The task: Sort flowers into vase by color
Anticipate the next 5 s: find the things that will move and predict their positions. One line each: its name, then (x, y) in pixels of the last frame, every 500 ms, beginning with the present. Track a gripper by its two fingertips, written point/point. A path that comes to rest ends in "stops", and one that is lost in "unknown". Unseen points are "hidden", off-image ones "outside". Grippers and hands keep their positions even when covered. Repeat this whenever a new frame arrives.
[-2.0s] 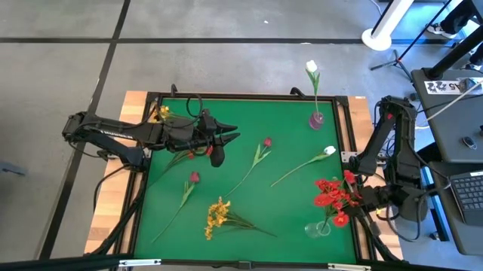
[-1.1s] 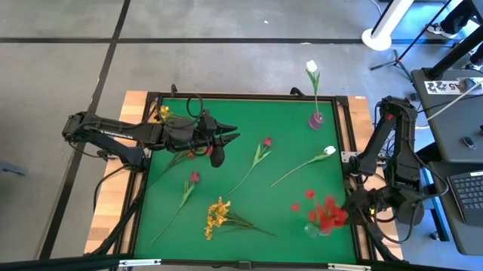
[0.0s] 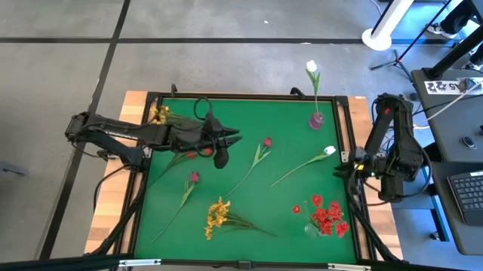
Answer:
dark red tulip: (254, 163) (254, 163) (254, 163) (254, 163) (254, 163) (254, 163) (254, 163) (254, 163) (251, 161) (247, 157) (257, 128)
robot's left gripper: (240, 133)/(242, 138) (222, 138)/(225, 142) (185, 145)/(188, 148) (203, 151)/(206, 155) (238, 162)/(239, 166) (243, 164)/(245, 168) (246, 164)/(249, 170) (248, 170)/(251, 177) (238, 163)/(241, 169) (238, 162)/(238, 163) (246, 132)/(246, 132)
robot's right gripper: (333, 172)/(334, 168) (334, 141)/(334, 136) (337, 135)/(337, 129) (334, 151)/(335, 144) (335, 184)/(332, 175) (325, 193)/(320, 185) (317, 133)/(318, 126) (310, 126)/(311, 119) (311, 125)/(313, 118) (311, 124)/(313, 117) (319, 122)/(320, 115)

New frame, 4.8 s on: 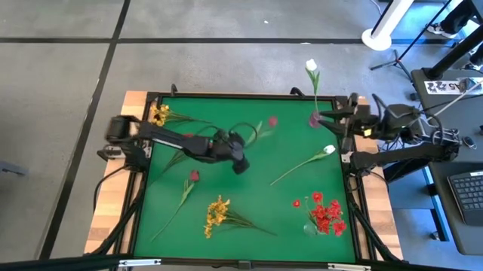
dark red tulip: (252, 141) (265, 108) (266, 113) (268, 117) (275, 120) (277, 121) (279, 122) (292, 121) (320, 123) (340, 137) (341, 165)
robot's left gripper: (242, 146)/(242, 146) (255, 125)/(255, 125) (257, 131)/(257, 131) (257, 136)/(257, 136) (263, 140)/(263, 140) (263, 143)/(263, 143) (263, 144)/(263, 144) (261, 138)/(261, 142) (247, 136)/(248, 144) (249, 142)/(250, 151) (249, 143)/(250, 152)
robot's right gripper: (318, 121)/(319, 114) (310, 127)/(310, 120) (281, 132)/(282, 121) (270, 134)/(271, 116) (272, 133)/(271, 118) (268, 133)/(267, 122) (265, 134)/(264, 126) (270, 130)/(270, 129) (316, 140)/(316, 140) (326, 159)/(326, 159) (337, 177)/(337, 177)

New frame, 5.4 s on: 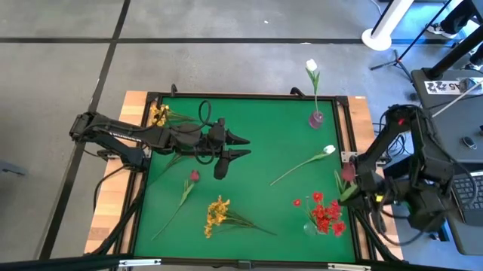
red flower bunch: (322, 215) (322, 215) (321, 215) (321, 215) (324, 223) (326, 231) (326, 233) (326, 232) stops
dark red tulip: (343, 190) (343, 200) (338, 205) (333, 208) (330, 209) (325, 208) (320, 208) (320, 208) (318, 210) stops
clear glass vase: (316, 228) (316, 228) (316, 228) (316, 228) (317, 231) (319, 237) stops
robot's right gripper: (338, 203)/(338, 202) (334, 210)/(334, 210) (331, 215)/(331, 215) (329, 217)/(329, 217) (326, 216)/(326, 215) (330, 215)/(331, 208) (336, 221)/(337, 207) (344, 212)/(343, 196) (341, 209)/(340, 191) (336, 250)/(323, 232) (304, 197)/(293, 182)

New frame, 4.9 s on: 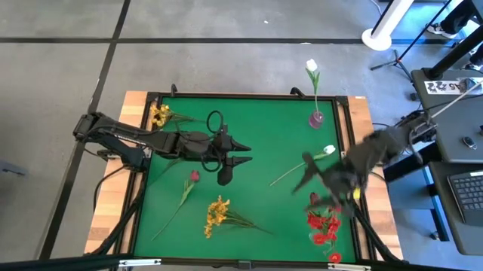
robot's left gripper: (250, 150)/(251, 158) (251, 151)/(251, 159) (250, 151)/(251, 159) (250, 151)/(251, 159) (260, 167)/(259, 175) (271, 190)/(270, 197) (273, 183)/(272, 190) (272, 182)/(271, 189) (272, 177)/(272, 184) stops
robot's right gripper: (304, 207)/(293, 192) (323, 163)/(316, 148) (334, 171)/(334, 162) (329, 187)/(329, 180) (317, 179)/(318, 171) (316, 173)/(317, 165) (337, 180)/(338, 177) (333, 171)/(334, 171) (322, 155)/(322, 155) (330, 201)/(330, 200) (355, 216)/(355, 216)

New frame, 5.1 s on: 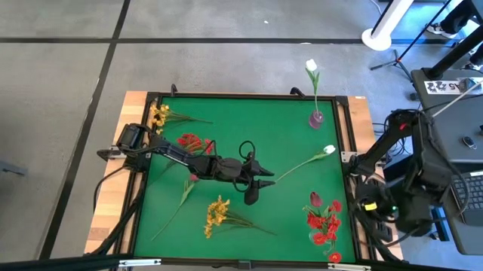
red flower bunch: (325, 228) (325, 228) (322, 227) (318, 225) (316, 224) (316, 225) (314, 223) (312, 221) (311, 218) stops
dark red tulip: (317, 212) (317, 212) (313, 212) (309, 212) (307, 212) (305, 214) (303, 212) stops
robot's left gripper: (273, 176)/(274, 183) (273, 176)/(274, 184) (273, 178)/(273, 185) (273, 178)/(273, 185) (273, 180)/(273, 187) (272, 195)/(271, 203) (276, 198)/(274, 206) (294, 212)/(292, 220) (299, 200)/(297, 209) (299, 201)/(298, 208) (301, 204)/(301, 205)
robot's right gripper: (358, 218)/(358, 218) (349, 241)/(352, 229) (336, 249)/(341, 234) (329, 240)/(335, 225) (327, 238)/(334, 224) (328, 235)/(335, 221) (326, 234)/(333, 220) (326, 234)/(332, 220) stops

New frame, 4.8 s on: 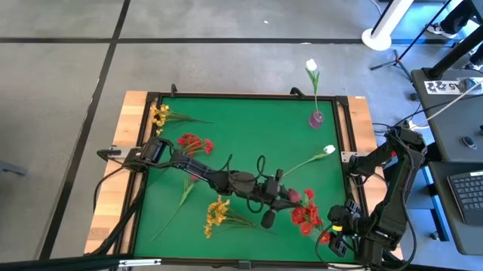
red flower bunch: (309, 218) (309, 218) (312, 219) (312, 219) (311, 217) (311, 214) (310, 212) (306, 205) (303, 197) stops
dark red tulip: (303, 209) (303, 210) (304, 210) (305, 211) (305, 210) (305, 209) (304, 209) (301, 205) (298, 197) (296, 191) (294, 186)
robot's left gripper: (301, 204)/(300, 205) (301, 204)/(301, 204) (301, 203)/(301, 203) (305, 206)/(305, 206) (305, 204)/(305, 204) (305, 206)/(305, 206) (305, 206)/(305, 206) (301, 200)/(301, 202) (296, 186)/(295, 190) (292, 183)/(292, 191) (285, 177)/(286, 184)
robot's right gripper: (323, 233)/(329, 219) (321, 229)/(327, 215) (324, 234)/(330, 220) (321, 234)/(328, 221) (314, 223)/(321, 210) (312, 213)/(317, 206) (307, 207)/(312, 199) (298, 195)/(303, 188) (298, 203)/(305, 191) (302, 209)/(310, 194) (306, 211)/(314, 195)

